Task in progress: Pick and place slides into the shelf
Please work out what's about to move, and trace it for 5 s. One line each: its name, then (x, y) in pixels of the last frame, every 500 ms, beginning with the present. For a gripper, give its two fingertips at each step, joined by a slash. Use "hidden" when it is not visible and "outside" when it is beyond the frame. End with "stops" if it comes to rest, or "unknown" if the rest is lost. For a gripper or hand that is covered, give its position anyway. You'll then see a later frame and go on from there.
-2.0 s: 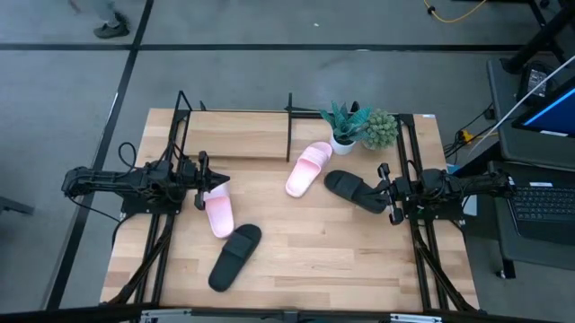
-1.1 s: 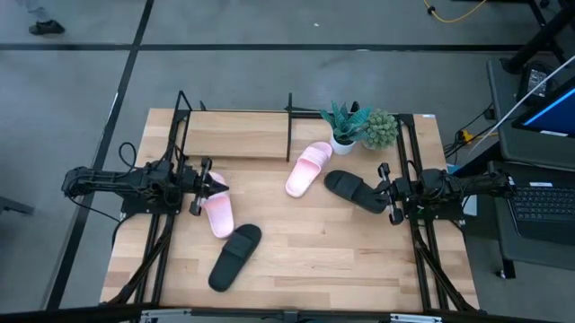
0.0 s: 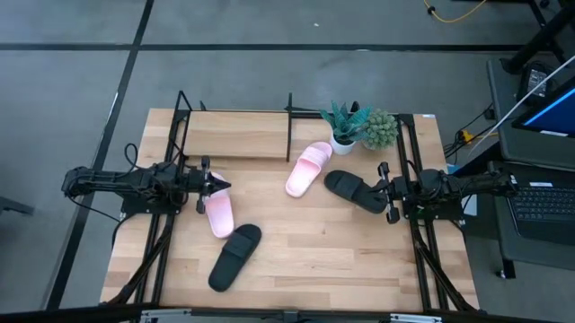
robot's left gripper: (231, 186)/(231, 186) (231, 186)/(231, 186) (231, 186)/(231, 186) (231, 186)/(231, 186) (231, 186)/(231, 186) (231, 185)/(231, 185) (231, 183)/(231, 183) (226, 171)/(226, 171) stops

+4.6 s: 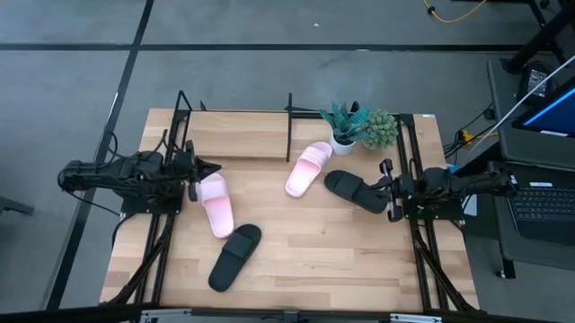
robot's left gripper: (222, 168)/(222, 168) (224, 168)/(224, 168) (229, 182)/(229, 182) (225, 200)/(225, 200) (220, 207)/(220, 207) (216, 211)/(216, 211) (216, 208)/(216, 208) (218, 205)/(218, 206) (217, 200)/(220, 208) (211, 193)/(214, 201) (211, 192)/(214, 199)
robot's right gripper: (364, 190)/(364, 189) (367, 186)/(367, 185) (346, 194)/(346, 194) (336, 202)/(336, 201) (331, 206)/(331, 205) (327, 201)/(327, 201) stops

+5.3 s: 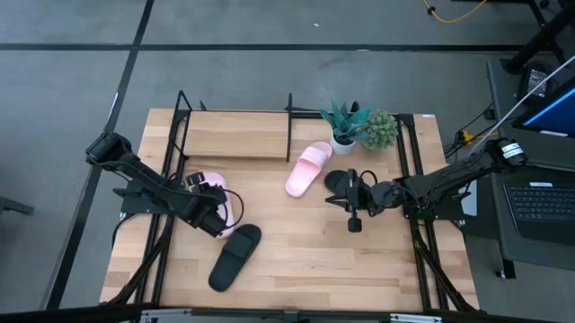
pink slide sandal: (217, 205) (218, 204) (220, 205) (222, 205) (227, 198) (234, 185) (243, 166) (257, 145) (266, 135) (271, 132) (274, 132)
robot's left gripper: (211, 189)/(214, 196) (213, 190)/(215, 197) (214, 194)/(214, 194) (218, 196)/(218, 196) (222, 186)/(222, 186) (228, 172)/(228, 172) (245, 150)/(245, 150) (260, 129)/(260, 129) (269, 120)/(269, 121) (271, 117)/(271, 117) (274, 118)/(274, 118)

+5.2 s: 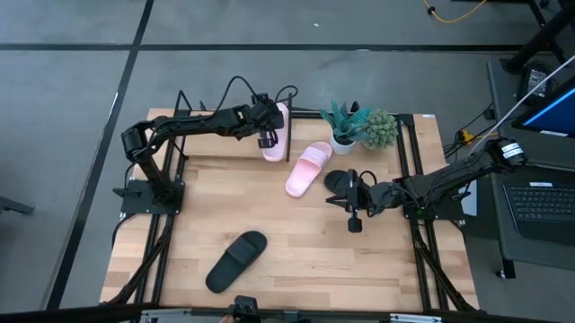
robot's left gripper: (274, 118)/(274, 118) (275, 120)/(275, 120) (276, 119)/(276, 119) (276, 119)/(276, 121) (276, 117)/(276, 123) (276, 118)/(276, 126) (275, 119)/(276, 127) (273, 122)/(274, 131) (274, 141)/(276, 150) (282, 168)/(282, 178) (295, 178)/(294, 186)

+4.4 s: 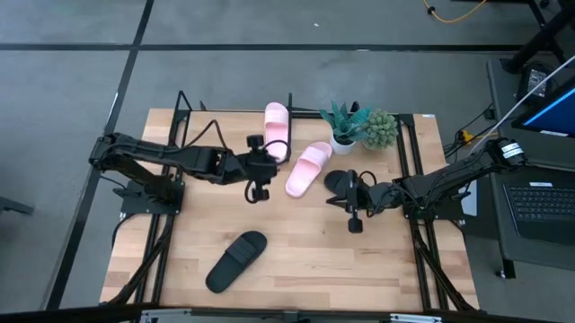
robot's left gripper: (279, 160)/(280, 170) (290, 176)/(290, 185) (299, 171)/(297, 179) (295, 172)/(294, 180) (291, 173)/(290, 182) (265, 170)/(266, 179) (256, 173)/(257, 182) stops
robot's right gripper: (327, 203)/(327, 202) (327, 204)/(327, 203) (327, 204)/(327, 203) (326, 193)/(327, 191) (325, 183)/(327, 177) (319, 180)/(321, 174) (313, 170)/(316, 165) (317, 169)/(320, 163) (319, 168)/(322, 163) (319, 166)/(323, 161) (322, 163)/(322, 163)

